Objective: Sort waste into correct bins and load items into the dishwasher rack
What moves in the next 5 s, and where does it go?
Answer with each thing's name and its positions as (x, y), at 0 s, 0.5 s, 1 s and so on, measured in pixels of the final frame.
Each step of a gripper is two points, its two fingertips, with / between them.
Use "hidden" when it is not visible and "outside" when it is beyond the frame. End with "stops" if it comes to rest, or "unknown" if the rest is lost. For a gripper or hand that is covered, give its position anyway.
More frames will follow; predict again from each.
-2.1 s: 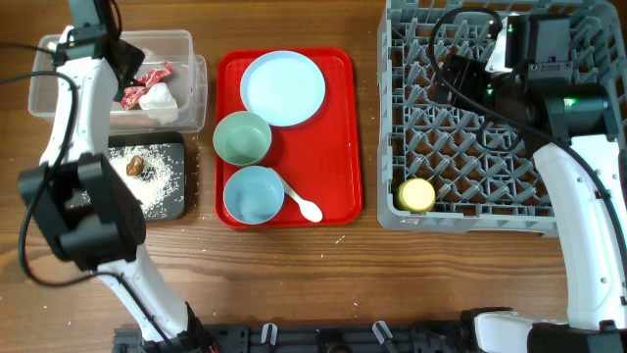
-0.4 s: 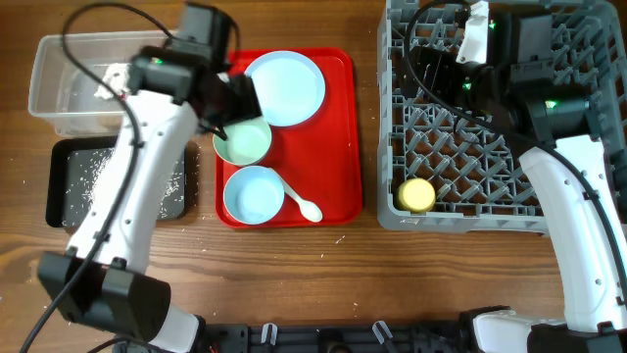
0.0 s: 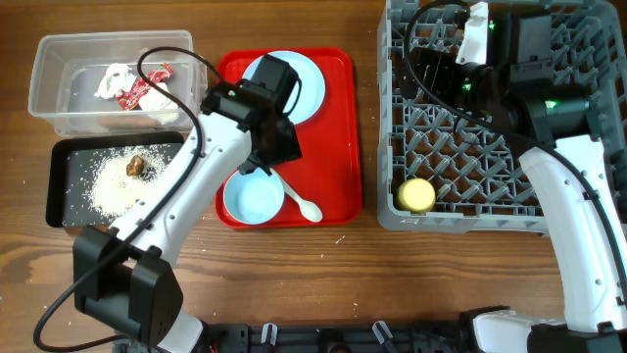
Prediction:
robot's left gripper: (259, 163)/(290, 155) (255, 192)/(281, 184) (252, 196)/(274, 190) (227, 197)/(250, 190) (225, 186)/(248, 179) (234, 161)/(263, 155) (278, 176)/(307, 176) (295, 190)/(322, 183) (290, 195)/(315, 186) stops
robot's right gripper: (397, 68)/(445, 76) (397, 70)/(445, 79) (397, 71)/(445, 80) (397, 71)/(445, 80) (397, 69)/(445, 77) (397, 68)/(445, 76) (397, 70)/(445, 79) (397, 76)/(446, 82) (397, 81)/(446, 87) stops

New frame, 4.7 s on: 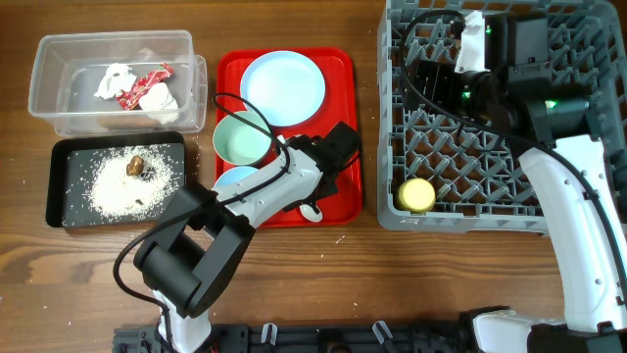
white plastic spoon: (297, 197) (304, 191) (312, 184) (306, 184) (301, 185) (300, 185) (301, 185) (309, 179) (365, 142) (444, 112) (470, 138)
robot's left gripper: (287, 197)/(316, 187) (291, 192)/(314, 184) (300, 184)/(312, 180) (298, 180)/(309, 178) (279, 165)/(298, 160) (210, 124)/(232, 108) (138, 137)/(164, 100) (136, 140)/(168, 96) stops
robot's right gripper: (399, 81)/(449, 87) (400, 82)/(450, 86) (400, 82)/(450, 86) (400, 82)/(450, 86) (390, 84)/(439, 87) (317, 120)/(359, 120) (292, 174)/(316, 173) (299, 174)/(300, 174) (372, 83)/(373, 83) (475, 116)/(475, 117) (478, 89)/(506, 129)

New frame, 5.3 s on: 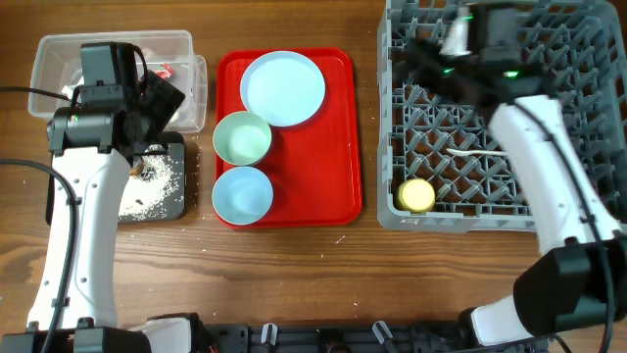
light blue bowl: (242, 195) (242, 195) (272, 165) (322, 114) (427, 74) (452, 53) (455, 27) (438, 36) (419, 65) (414, 70) (413, 69)
robot's right gripper: (394, 61)/(430, 76) (268, 161)/(298, 154) (279, 182)/(285, 181) (343, 118)/(343, 118) (465, 75)/(465, 75) (469, 64)/(469, 64) (475, 18)/(475, 18) (453, 30)/(453, 30) (413, 44)/(444, 25) (341, 72)/(381, 51) (265, 105)/(293, 107)

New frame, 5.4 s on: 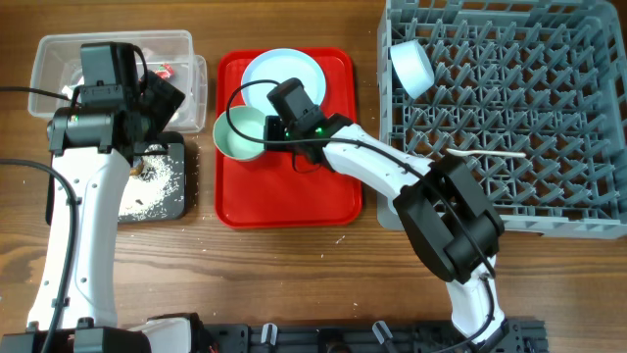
light green bowl: (242, 133) (254, 138) (286, 121) (416, 102) (463, 105) (449, 111) (439, 122) (411, 150) stops
light blue plate: (283, 86) (283, 86) (288, 85) (288, 85) (288, 85) (288, 85) (288, 85) (288, 85) (288, 85) (287, 88) (309, 92)
robot's right gripper: (270, 133)/(277, 134) (282, 137)/(282, 137) (326, 112)/(326, 112) (494, 98)/(495, 98) (471, 104)/(471, 104) (433, 120)/(456, 101) (404, 128)/(443, 97) (384, 112)/(430, 86) (289, 67)/(328, 46) (310, 97)/(329, 101) (324, 109)/(324, 110)

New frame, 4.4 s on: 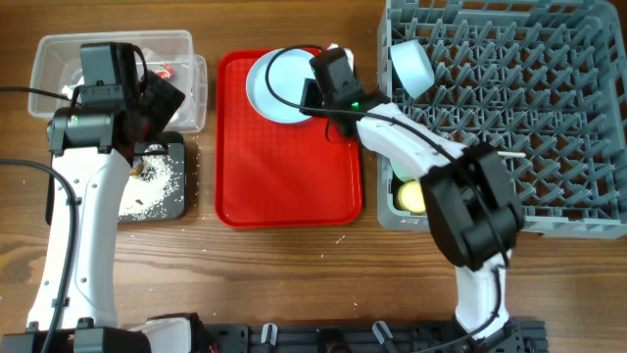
light blue plate: (288, 85) (284, 101) (407, 55) (509, 30) (490, 60) (470, 79) stops
robot's right gripper: (307, 93)/(327, 97) (325, 109)/(326, 109) (357, 50)/(358, 50) (549, 35)/(549, 35) (505, 48)/(505, 47) (487, 38)/(551, 28) (409, 89)/(469, 75) (415, 87)/(475, 75) (466, 134)/(528, 131) (452, 176)/(505, 175) (450, 178)/(501, 178)

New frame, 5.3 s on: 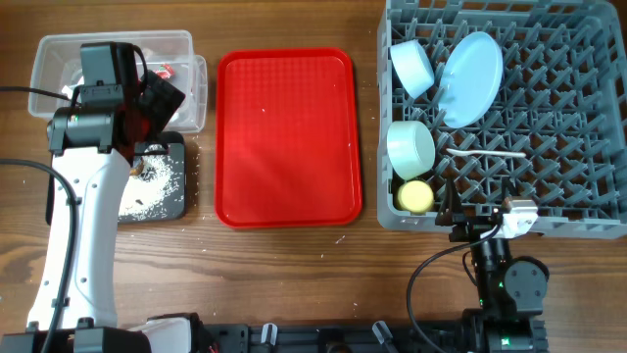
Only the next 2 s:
robot's left gripper: (136, 140)/(168, 96) (130, 162)/(178, 143) (147, 194)/(194, 182) (150, 191)/(200, 184) (150, 190)/(200, 184)

